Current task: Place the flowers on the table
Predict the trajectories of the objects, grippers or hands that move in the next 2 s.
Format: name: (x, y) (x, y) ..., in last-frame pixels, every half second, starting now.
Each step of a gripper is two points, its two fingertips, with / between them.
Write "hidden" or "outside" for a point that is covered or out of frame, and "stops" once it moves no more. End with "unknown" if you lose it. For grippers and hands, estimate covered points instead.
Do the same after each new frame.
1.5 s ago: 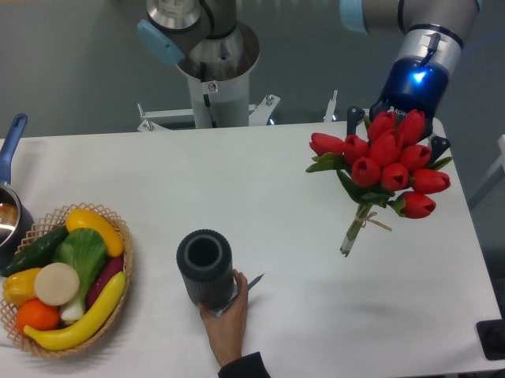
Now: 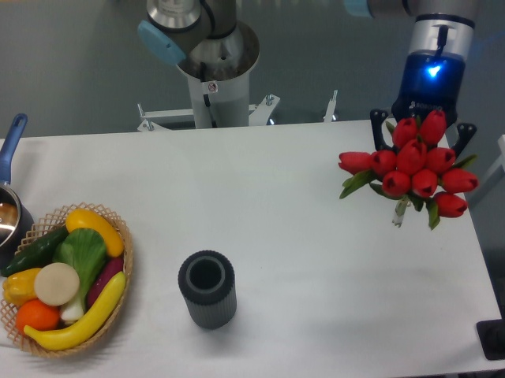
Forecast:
red tulip bouquet: (412, 169) (386, 205) (358, 252) (332, 297) (331, 298)
gripper: (425, 188)/(393, 182) (407, 206)/(378, 200) (392, 229)/(369, 220) (382, 242)/(362, 231) (389, 250)/(350, 227)

